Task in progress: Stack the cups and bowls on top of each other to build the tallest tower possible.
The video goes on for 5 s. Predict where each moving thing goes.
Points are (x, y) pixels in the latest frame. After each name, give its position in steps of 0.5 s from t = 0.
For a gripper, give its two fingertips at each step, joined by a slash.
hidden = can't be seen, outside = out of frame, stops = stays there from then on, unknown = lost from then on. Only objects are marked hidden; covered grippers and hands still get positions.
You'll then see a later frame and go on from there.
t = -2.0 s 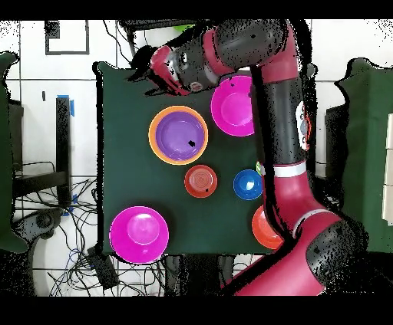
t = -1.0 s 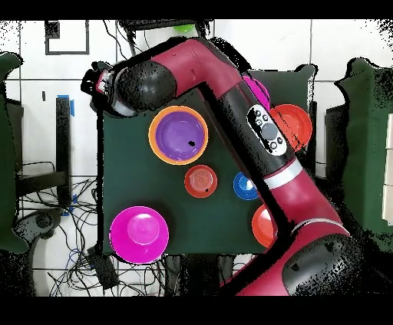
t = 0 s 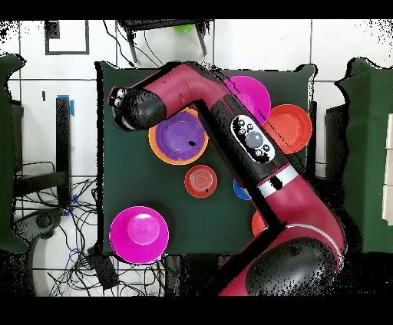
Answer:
gripper: (123, 97)/(136, 102) (109, 119)/(123, 122) (93, 142)/(107, 144) (89, 167)/(101, 170) (104, 182)/(115, 185) (117, 185)/(128, 190) (120, 184)/(131, 189) (124, 189)/(135, 194) (129, 193)/(140, 198) (137, 195)/(147, 200) (143, 199)/(153, 204)

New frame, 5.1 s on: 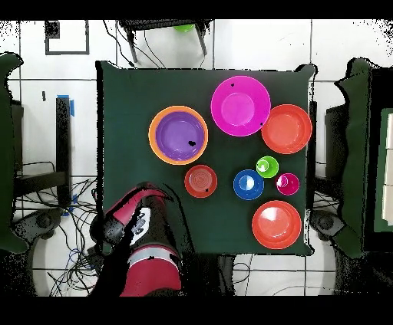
large magenta bowl: hidden hidden hidden (139, 235) (139, 234) (138, 233) (142, 235) (145, 237) (145, 237) (147, 240) (150, 243)
gripper: (144, 200)/(154, 205) (140, 200)/(150, 206) (135, 200)/(145, 206) (130, 208)/(140, 214) (125, 211)/(135, 217) (125, 211)/(134, 217) (125, 211)/(135, 217) (125, 209)/(134, 215) (125, 211)/(134, 218) (127, 217)/(136, 223) (135, 223)/(136, 224)

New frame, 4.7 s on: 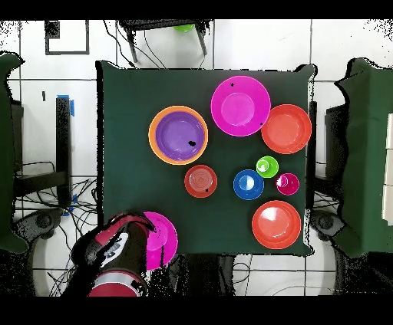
large magenta bowl: (148, 241) (152, 244) (153, 243) (153, 241) (152, 239) (149, 232) (143, 220) (138, 209) (136, 204) (136, 197) (136, 189)
gripper: (131, 220)/(138, 226) (135, 223)/(136, 223) (138, 220)/(139, 220) (137, 218)/(138, 219) (134, 217)/(135, 218) (131, 210)/(132, 211) (123, 196)/(124, 196) (120, 186)/(121, 186) (119, 181)/(120, 182) (119, 174)/(120, 174) (118, 167)/(119, 167)

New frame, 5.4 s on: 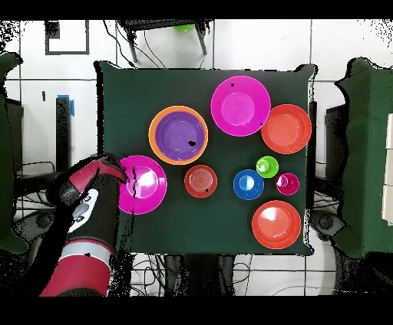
large magenta bowl: (137, 185) (129, 177) (129, 176) (130, 177) (132, 178) (133, 179) (133, 179) (132, 179) (132, 178) (131, 176) (131, 175)
gripper: (118, 166)/(119, 167) (114, 157)/(123, 164) (114, 155)/(123, 162) (114, 155)/(123, 162) (113, 154)/(122, 161) (110, 151)/(119, 158) (110, 151)/(120, 158) (110, 151)/(120, 158) (109, 151)/(118, 158) (107, 151)/(117, 158) (111, 154)/(113, 155)

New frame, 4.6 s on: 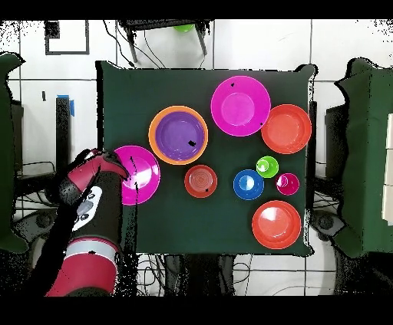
large magenta bowl: (130, 175) (131, 175) (132, 176) (134, 177) (135, 178) (126, 180) (100, 183) (100, 166) (102, 155) (107, 154) (113, 154)
gripper: (111, 154)/(113, 155) (111, 154)/(112, 155) (109, 157)/(110, 158) (109, 160)/(110, 161) (109, 163)/(111, 164) (100, 169)/(100, 169) (79, 168)/(79, 168) (77, 154)/(77, 154) (91, 147)/(91, 147) (100, 144)/(100, 144) (114, 146)/(114, 146)

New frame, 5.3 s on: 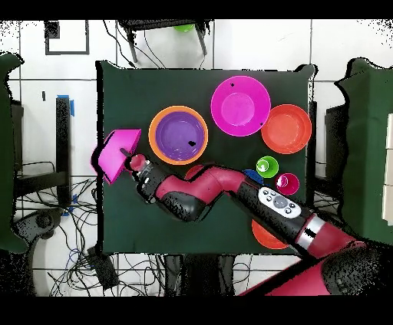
large magenta bowl: (117, 155) (125, 174) (118, 218) (109, 244) (98, 251) (87, 246) (85, 237) (87, 223) (93, 214) (100, 209) (104, 206)
gripper: (126, 150)/(126, 150) (134, 172)/(134, 172) (122, 217)/(122, 217) (115, 242)/(115, 242) (99, 251)/(99, 251) (91, 245)/(91, 245) (90, 235)/(90, 235) (91, 220)/(91, 220) (97, 210)/(97, 210) (108, 204)/(108, 204) (114, 196)/(114, 196)

